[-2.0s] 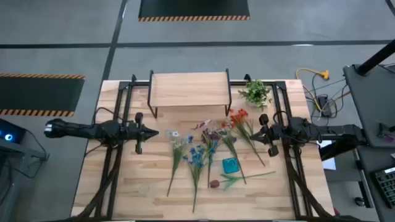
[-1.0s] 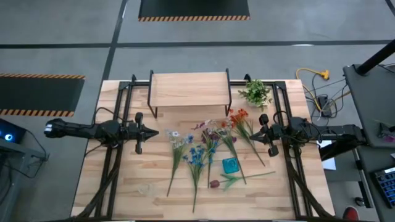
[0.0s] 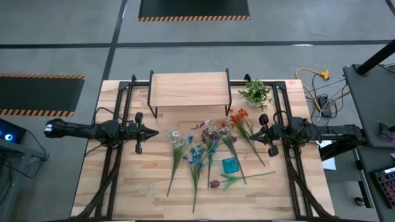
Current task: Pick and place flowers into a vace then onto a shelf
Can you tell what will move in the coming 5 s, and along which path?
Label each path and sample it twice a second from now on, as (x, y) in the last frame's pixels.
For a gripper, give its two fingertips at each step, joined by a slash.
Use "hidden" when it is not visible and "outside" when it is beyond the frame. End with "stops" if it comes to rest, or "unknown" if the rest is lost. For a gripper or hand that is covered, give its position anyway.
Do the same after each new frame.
robot's right gripper: (249, 138)/(249, 138) (249, 138)/(249, 138) (249, 138)/(249, 138) (249, 138)/(249, 138) (252, 135)/(252, 134) (254, 152)/(249, 144) (249, 153)/(248, 146) (248, 149)/(252, 144) (249, 148)/(254, 144) (251, 149)/(255, 146) (257, 145)/(257, 144)

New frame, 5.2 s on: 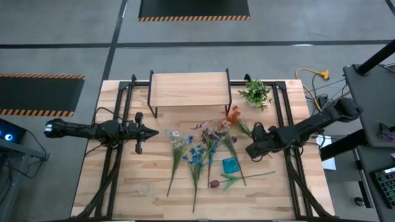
orange flower bunch: (240, 125) (232, 124) (224, 122) (222, 130) (225, 145) (226, 150) (226, 154) (226, 157) (224, 157) stops
robot's right gripper: (255, 142)/(255, 142) (250, 138)/(250, 138) (238, 135)/(238, 134) (233, 147)/(233, 146) (228, 158)/(228, 158) (225, 160)/(225, 160) (227, 162)/(227, 162) (229, 163)/(229, 162) (228, 164)/(228, 163) (228, 164)/(228, 162) (232, 170)/(231, 160)

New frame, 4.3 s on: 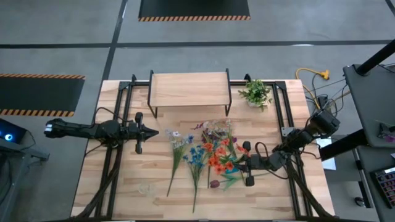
white flower bunch: (225, 138) (225, 138) (225, 138) (225, 138) (225, 138) (225, 138) (225, 138) (225, 138) (226, 137) (228, 133) (230, 130)
robot's right gripper: (228, 163)/(228, 163) (229, 167)/(228, 159) (237, 170)/(235, 160) (245, 176)/(243, 165) (249, 181)/(249, 172) (241, 179)/(244, 171) (238, 174)/(243, 167) (238, 168)/(243, 161) (241, 165)/(244, 162) (253, 157)/(253, 156) (251, 151)/(251, 151)

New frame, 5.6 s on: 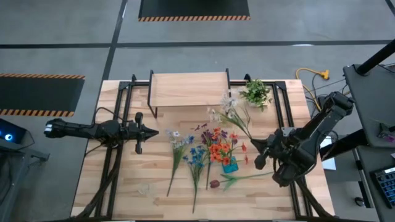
white flower bunch: (234, 118) (245, 117) (238, 120) (244, 152) (260, 174) (276, 197) (284, 168) (259, 157) (237, 166) (232, 171) (229, 171)
robot's right gripper: (252, 140)/(252, 140) (252, 142)/(252, 141) (252, 147)/(252, 147) (262, 149)/(262, 149) (268, 150)/(268, 150) (270, 169)/(270, 169) (261, 154)/(261, 153) (242, 157)/(242, 157) (232, 164)/(232, 164) stops

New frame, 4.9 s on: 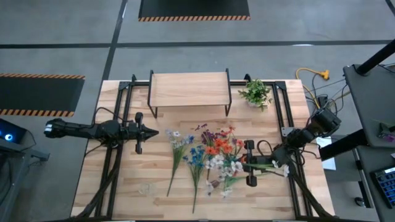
white flower bunch: (230, 171) (226, 172) (221, 161) (222, 163) (222, 163) (219, 160) (217, 158) (215, 157) (214, 157) (214, 157) (213, 154)
dark red tulip: (233, 179) (233, 179) (233, 179) (233, 179) (233, 179) (233, 179) (233, 179) (233, 179) (233, 179) (235, 179) (240, 188)
robot's right gripper: (230, 163)/(230, 163) (230, 165)/(230, 161) (234, 168)/(233, 161) (237, 167)/(236, 158) (242, 166)/(241, 156) (251, 168)/(250, 158) (248, 178)/(248, 169) (240, 184)/(240, 176) (239, 183)/(239, 177) (243, 182)/(243, 181) (246, 187)/(246, 187)

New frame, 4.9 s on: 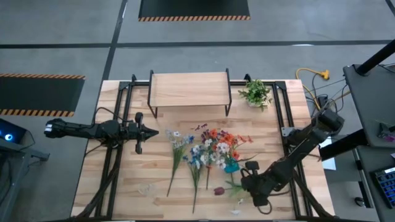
white flower bunch: (214, 155) (211, 150) (210, 147) (212, 150) stops
dark red tulip: (238, 187) (245, 188) (242, 167) (245, 160) (246, 154) (242, 164) (250, 193) (262, 195) (257, 191) (250, 190) (243, 180)
robot's right gripper: (246, 187)/(246, 187) (250, 186)/(250, 186) (247, 166)/(247, 166) (248, 161)/(248, 160) (246, 155)/(246, 155) (247, 156)/(247, 156) (249, 198)/(249, 198) (254, 183)/(254, 183) (248, 181)/(248, 181) (241, 179)/(241, 179) (237, 171)/(237, 170)

